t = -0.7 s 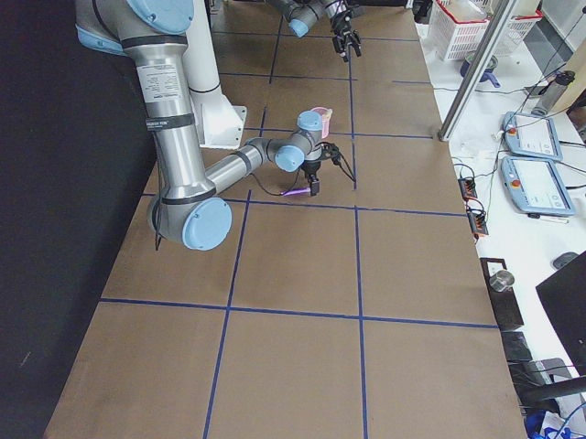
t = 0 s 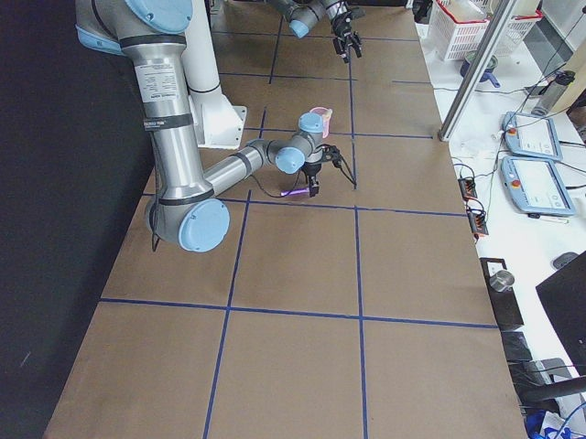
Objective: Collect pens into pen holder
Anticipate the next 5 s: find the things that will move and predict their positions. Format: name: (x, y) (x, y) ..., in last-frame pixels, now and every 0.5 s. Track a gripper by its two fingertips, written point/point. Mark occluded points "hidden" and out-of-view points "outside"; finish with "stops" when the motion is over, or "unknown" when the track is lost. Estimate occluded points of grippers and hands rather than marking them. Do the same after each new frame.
purple pen: (299, 192) (299, 192) (302, 183) (314, 157) (319, 136) (320, 118) (321, 101) (324, 100) (325, 102) (323, 109) (321, 117)
robot's left gripper: (358, 60)/(347, 65) (358, 60)/(347, 65) (358, 60)/(347, 65) (357, 59)/(346, 65) (360, 46)/(352, 51) (364, 25)/(355, 33) (358, 18)/(350, 27) stops
robot's right gripper: (308, 182)/(312, 196) (309, 186)/(311, 194) (310, 187)/(311, 190) (322, 159)/(323, 162) (341, 117)/(342, 120) (341, 92)/(343, 96) (334, 87)/(335, 90) (335, 84)/(337, 87) (334, 90)/(335, 92) (327, 96)/(329, 98) (322, 89)/(330, 98)

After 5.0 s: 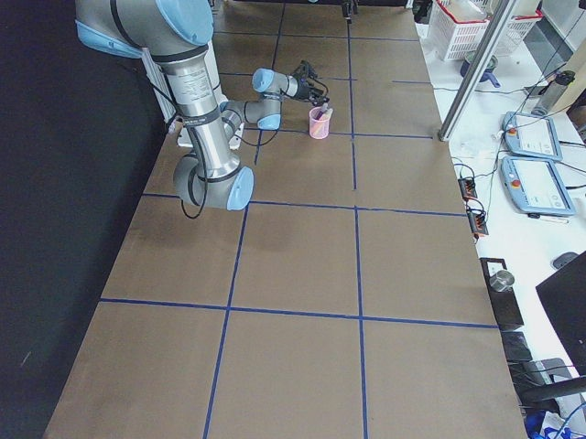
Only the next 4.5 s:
robot's left gripper: (354, 16)/(349, 25) (354, 16)/(349, 25) (352, 5)/(349, 13) outside/(345, 0) outside outside stops
robot's right gripper: (323, 88)/(330, 97) (330, 86)/(342, 100) (350, 140)/(358, 158) (360, 217)/(365, 244) (355, 266)/(357, 296) (338, 282)/(335, 314) (334, 283)/(330, 315) (334, 272)/(329, 303) (319, 284)/(316, 318) (317, 287)/(314, 320)

